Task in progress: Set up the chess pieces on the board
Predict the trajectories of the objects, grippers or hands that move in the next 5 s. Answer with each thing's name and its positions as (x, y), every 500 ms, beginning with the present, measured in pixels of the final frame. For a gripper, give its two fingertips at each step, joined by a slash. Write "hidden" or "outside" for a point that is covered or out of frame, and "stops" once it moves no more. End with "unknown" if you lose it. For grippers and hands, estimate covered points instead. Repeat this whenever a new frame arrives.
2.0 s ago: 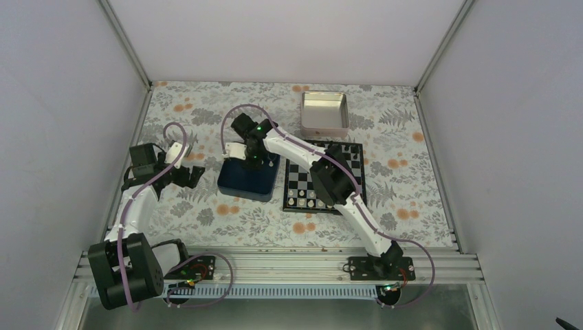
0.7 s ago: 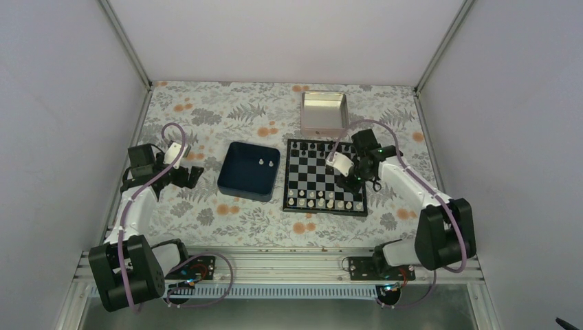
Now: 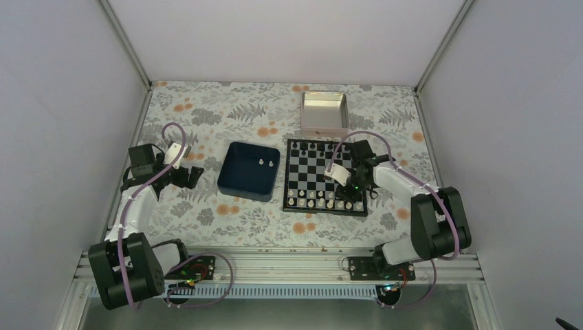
robot's right gripper: (337, 195)/(338, 194) (337, 196)/(340, 191) (334, 179)/(340, 169) (281, 155)/(285, 141) (261, 164)/(264, 150) (261, 166)/(264, 152) (261, 167)/(263, 157) (259, 167)/(260, 163) (260, 166)/(260, 165) (322, 155)/(323, 153) (348, 193)/(349, 191)

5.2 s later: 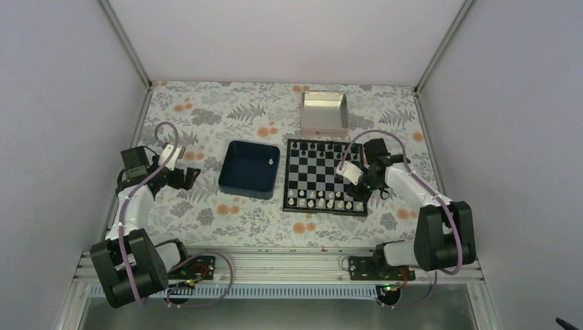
robot's right gripper: (349, 194)/(350, 192) (349, 194)/(350, 193) (347, 196)/(349, 193) (346, 180)/(351, 171) (286, 162)/(290, 149) (264, 168)/(267, 156) (271, 170)/(273, 158) (273, 168)/(274, 163) (272, 168)/(273, 166) (319, 141)/(320, 139) (361, 190)/(362, 188)

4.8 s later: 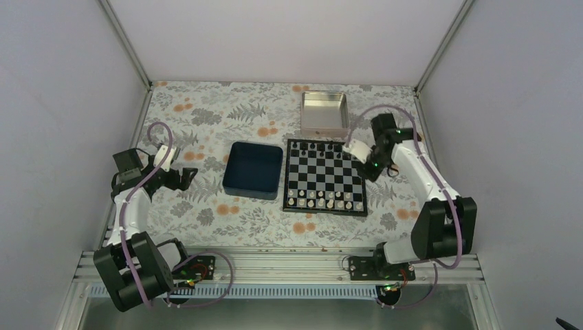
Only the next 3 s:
robot's right gripper: (360, 175)/(361, 173) (356, 192)/(356, 191) (356, 193)/(357, 191) (357, 198)/(358, 197) (357, 197)/(358, 195) (356, 198)/(359, 193) (354, 184)/(368, 164)

